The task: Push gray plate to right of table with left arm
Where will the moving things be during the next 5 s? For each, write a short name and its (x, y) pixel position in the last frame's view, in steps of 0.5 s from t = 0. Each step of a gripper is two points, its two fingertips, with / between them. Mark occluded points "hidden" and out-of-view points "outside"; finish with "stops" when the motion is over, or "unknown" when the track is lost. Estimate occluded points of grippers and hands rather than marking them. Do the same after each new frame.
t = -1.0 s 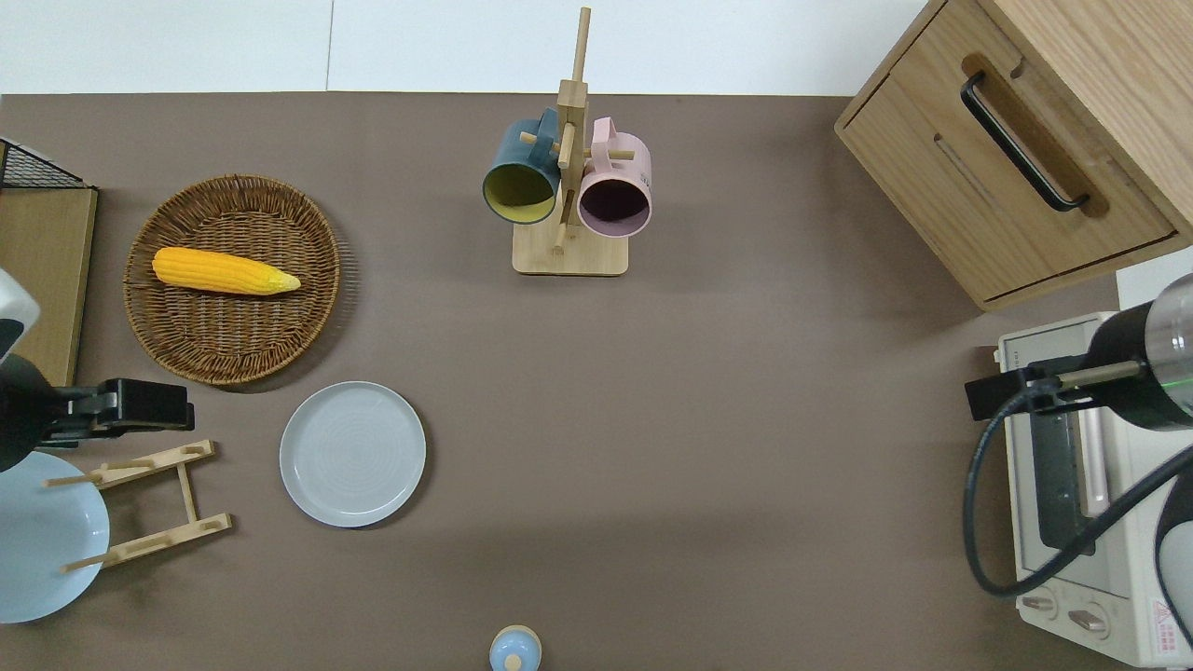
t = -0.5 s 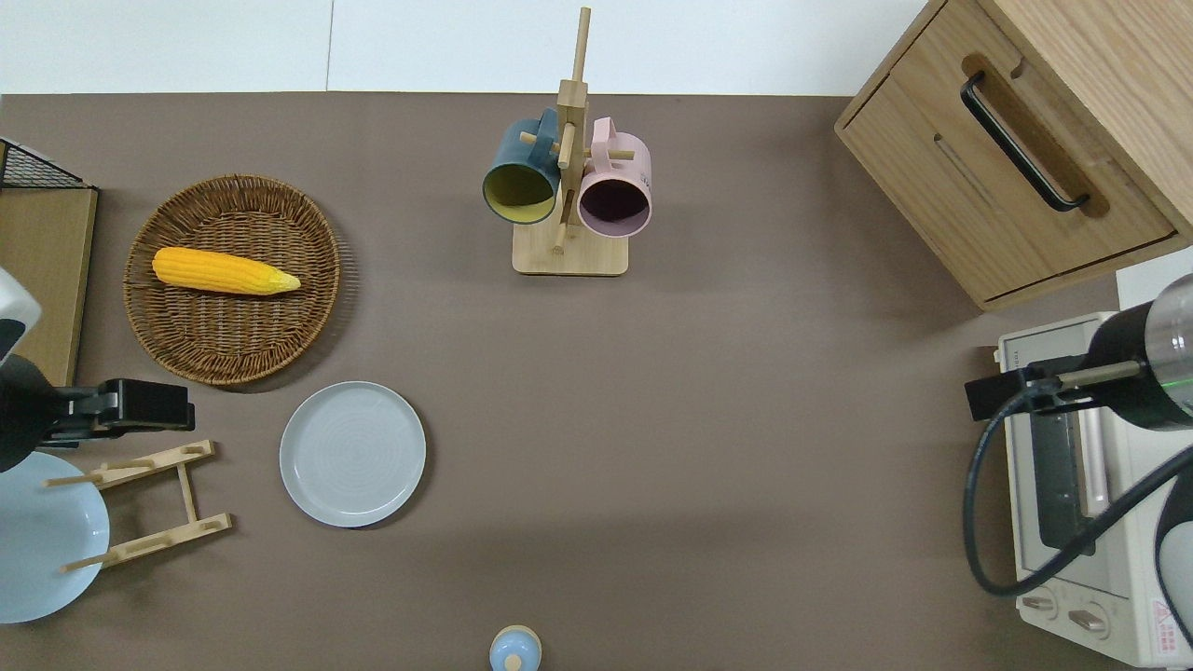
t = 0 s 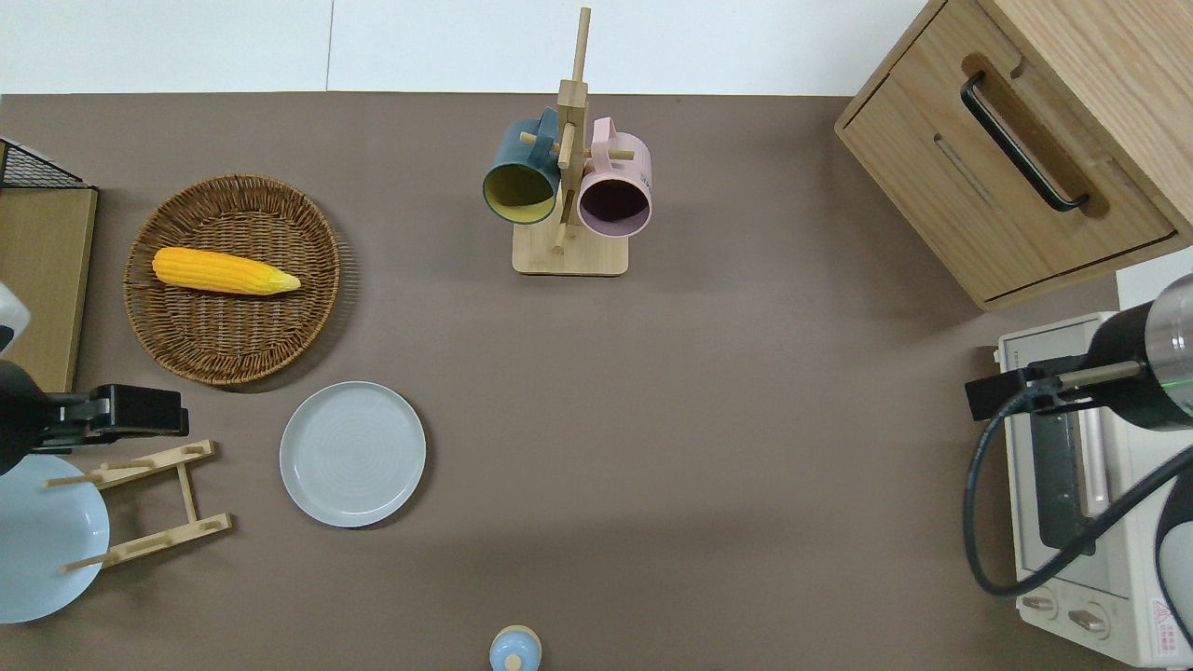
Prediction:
gray plate: (352, 453) (352, 453) (352, 453) (352, 453) (352, 453) (352, 453) (352, 453) (370, 454) (423, 459) (482, 463) (565, 468)
left gripper: (186, 414)/(186, 427) (182, 420)/(182, 433) (180, 433)/(180, 446) (187, 450)/(187, 462) (237, 462)/(237, 473) (278, 473)/(278, 484) (301, 475)/(301, 486) (326, 472)/(326, 483) (380, 469)/(380, 479) (441, 468)/(441, 477) (529, 477)/(530, 486)

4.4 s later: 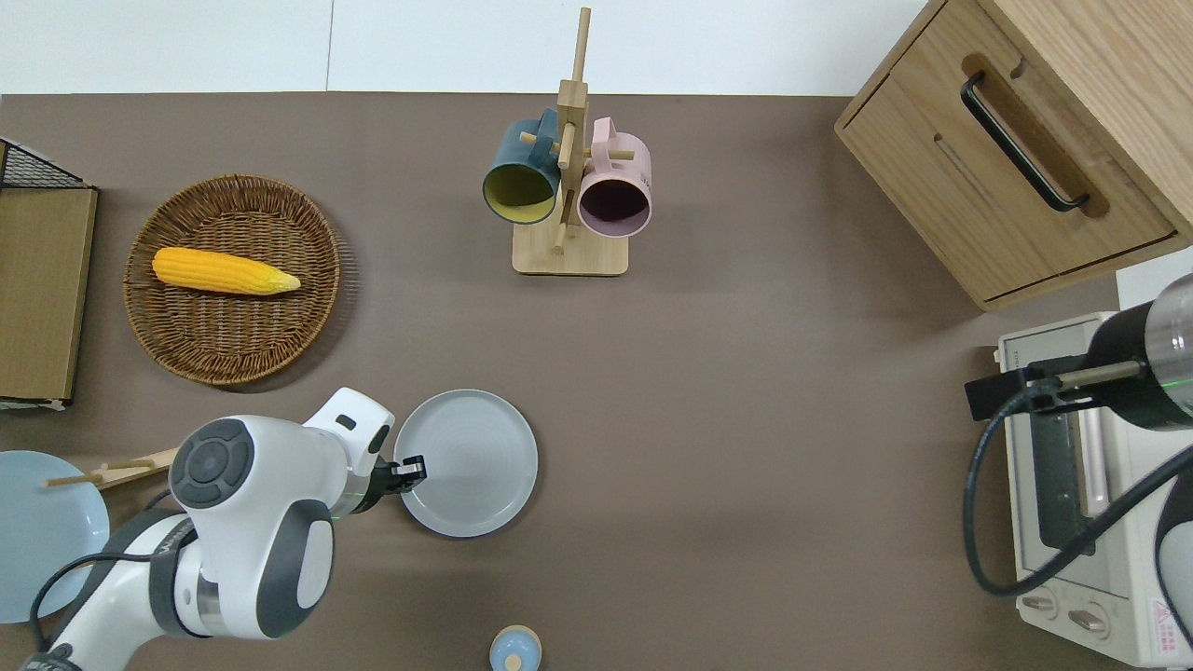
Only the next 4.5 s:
gray plate: (466, 462) (549, 467) (631, 472) (703, 479) stops
left gripper: (423, 466)/(423, 475) (512, 475)/(512, 484) (600, 485)/(602, 493) (678, 496)/(679, 503) (692, 498)/(693, 507) (630, 460)/(631, 472) (423, 403)/(423, 416) (335, 410)/(335, 424) (247, 417)/(247, 432) (177, 423)/(177, 438)

